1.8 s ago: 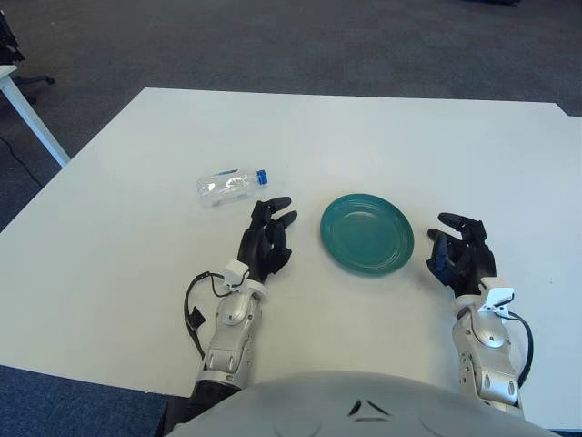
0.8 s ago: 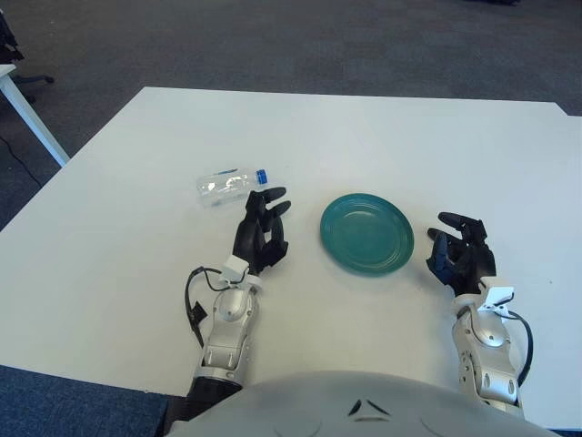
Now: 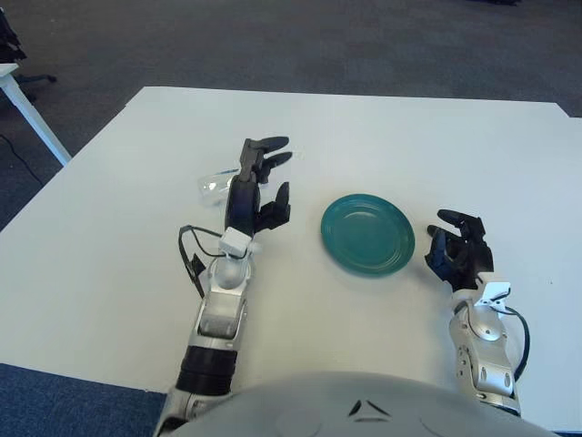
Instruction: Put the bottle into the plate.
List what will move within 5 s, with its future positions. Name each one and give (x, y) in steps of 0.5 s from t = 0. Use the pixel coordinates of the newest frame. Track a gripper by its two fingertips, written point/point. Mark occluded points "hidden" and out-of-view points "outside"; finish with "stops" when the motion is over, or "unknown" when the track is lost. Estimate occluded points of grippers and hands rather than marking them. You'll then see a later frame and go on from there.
left gripper: (286, 182)/(288, 139) (297, 181)/(288, 129) (299, 172)/(285, 113) (286, 157)/(278, 96) (275, 155)/(271, 94) (276, 158)/(270, 101) (278, 162)/(268, 111) (272, 170)/(258, 125) (259, 178)/(243, 138) (245, 186)/(226, 147) (247, 193)/(231, 156)
right gripper: (439, 230)/(437, 213) (440, 230)/(438, 212) (442, 229)/(440, 212) (449, 228)/(447, 213) (460, 229)/(456, 214) (469, 231)/(462, 216) (484, 234)/(475, 219) (494, 237)/(483, 220) (498, 240)/(486, 222) (503, 241)/(488, 224) (504, 242)/(488, 224)

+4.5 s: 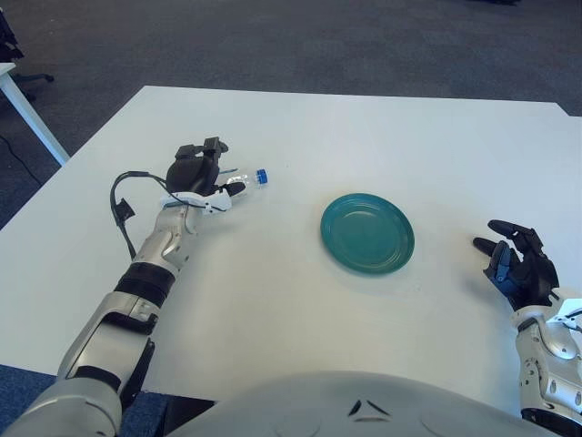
clear plastic bottle with blue cap: (231, 187) (234, 185) (236, 184) (245, 180) (253, 178) (260, 181) (269, 184) (281, 185) (291, 179) (307, 177) (340, 192)
left gripper: (245, 186)/(226, 147) (247, 193)/(231, 156) (250, 201)/(236, 165) (258, 199)/(246, 162) (263, 197)/(254, 160) (264, 199)/(261, 162) (272, 202)/(272, 164) (283, 204)/(286, 163) (290, 198)/(296, 156) (302, 196)/(313, 150) (330, 210)/(350, 162)
right gripper: (503, 241)/(488, 224) (504, 242)/(488, 224) (506, 242)/(488, 223) (509, 243)/(489, 223) (513, 243)/(492, 221) (515, 241)/(495, 219) (511, 241)/(490, 221) (501, 242)/(482, 223) (489, 244)/(470, 225) (481, 240)/(464, 220) (475, 237)/(459, 217)

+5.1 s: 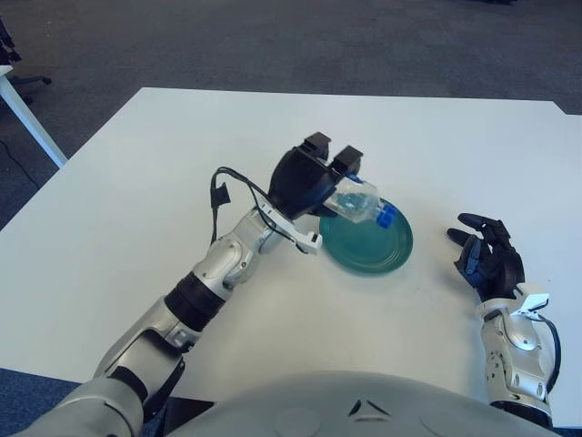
clear plastic bottle with blue cap: (347, 196) (374, 229) (383, 243) (374, 234) (373, 230) (367, 224) (361, 219) (359, 216) (356, 219) (360, 220) (365, 221)
left gripper: (336, 214)/(358, 166) (361, 250)/(390, 200) (370, 264)/(400, 215) (361, 252)/(388, 205) (360, 246)/(387, 202) (353, 239)/(382, 196) (347, 232)/(377, 191) (346, 228)/(375, 189) (344, 231)/(373, 192) (350, 237)/(373, 194) (356, 235)/(379, 185)
right gripper: (474, 236)/(458, 217) (468, 234)/(454, 215) (463, 233)/(451, 214) (460, 232)/(449, 214) (458, 234)/(446, 215) (459, 237)/(445, 218) (459, 241)/(445, 220) (459, 243)/(444, 222) stops

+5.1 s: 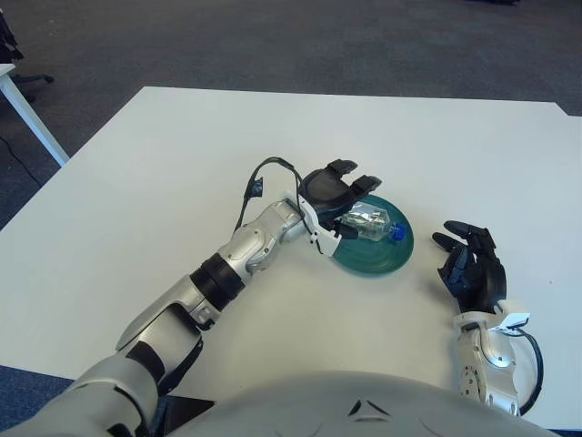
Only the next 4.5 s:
left gripper: (357, 235)/(380, 182) (362, 213)/(371, 155) (341, 184)/(344, 145) (321, 181)/(324, 160) (313, 201)/(315, 182) (305, 221)/(306, 204) (301, 223)/(303, 206) (298, 220)/(300, 204) (296, 217)/(297, 203) (295, 216)/(296, 202)
right gripper: (460, 246)/(444, 224) (461, 245)/(444, 224) (463, 243)/(445, 223) (465, 241)/(447, 222) (467, 239)/(448, 221) (470, 236)/(450, 220) (474, 236)/(453, 220) stops

